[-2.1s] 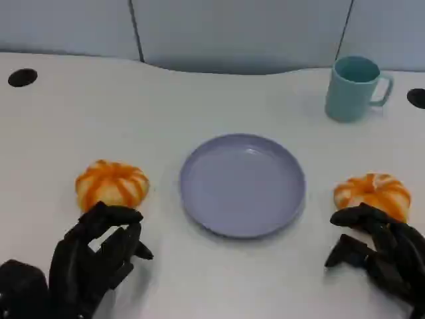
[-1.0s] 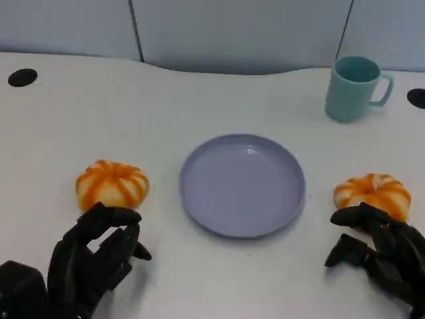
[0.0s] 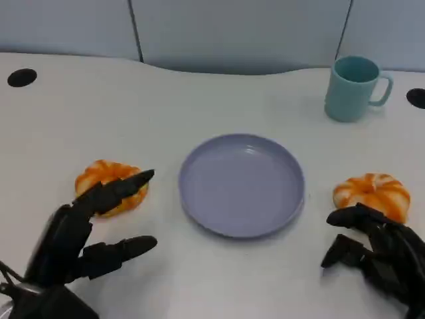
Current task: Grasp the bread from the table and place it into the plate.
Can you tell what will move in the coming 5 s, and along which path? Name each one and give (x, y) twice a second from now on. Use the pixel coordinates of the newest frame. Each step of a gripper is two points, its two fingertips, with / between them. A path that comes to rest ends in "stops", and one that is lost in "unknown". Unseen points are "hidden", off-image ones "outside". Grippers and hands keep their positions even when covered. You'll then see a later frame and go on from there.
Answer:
orange striped round bread: (112, 188) (112, 188) (112, 188) (112, 188) (112, 188) (113, 188) (115, 188) (116, 189) (118, 175) (150, 135) (218, 135)
left gripper: (156, 242)/(153, 173) (133, 238)/(146, 152) (125, 229)/(141, 153) (120, 218)/(136, 158) (116, 210)/(133, 164) (118, 209)/(134, 170) (119, 209)/(135, 176) (121, 209)/(135, 179) (129, 195)/(135, 165) (161, 162)/(169, 130) (226, 161)/(236, 129)
right gripper: (322, 266)/(327, 220) (320, 265)/(326, 219) (321, 266)/(326, 219) (321, 266)/(327, 220) (323, 267)/(329, 221) (326, 271)/(332, 225) (329, 275)/(335, 229) (330, 276)/(337, 229) (328, 275)/(335, 229) (326, 272)/(332, 225) (323, 271)/(329, 225)

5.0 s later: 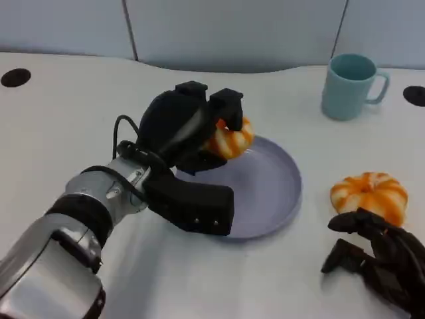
orange striped round bread: (218, 135) (242, 158) (244, 159) (239, 179) (236, 190) stops
left gripper: (226, 161)/(236, 129) (246, 183)/(262, 152) (248, 185)/(264, 155) (238, 195)/(266, 157) (234, 194)/(265, 144) (239, 176)/(257, 110) (220, 161)/(222, 103) (187, 150)/(169, 112) (176, 193)/(155, 153) (151, 228)/(129, 185) (153, 239)/(130, 195)

